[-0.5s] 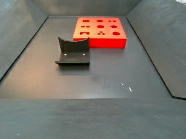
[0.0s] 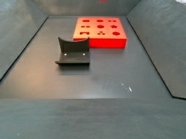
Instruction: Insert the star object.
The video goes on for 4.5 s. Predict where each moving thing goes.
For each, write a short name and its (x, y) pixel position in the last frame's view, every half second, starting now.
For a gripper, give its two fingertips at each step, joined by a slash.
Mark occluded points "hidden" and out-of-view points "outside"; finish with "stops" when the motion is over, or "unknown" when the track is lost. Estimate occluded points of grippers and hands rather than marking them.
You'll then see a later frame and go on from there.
red star peg: (103, 0) (108, 5) (112, 9) (116, 12) (116, 11) (118, 13) (117, 15) (116, 16) (116, 18) (117, 20)
robot gripper: outside outside outside (113, 10)/(120, 11) (113, 9)/(121, 10) (115, 11)/(123, 12) (115, 12)/(123, 13) (114, 14)/(121, 15) (114, 17)/(121, 17) (115, 19)/(122, 20)

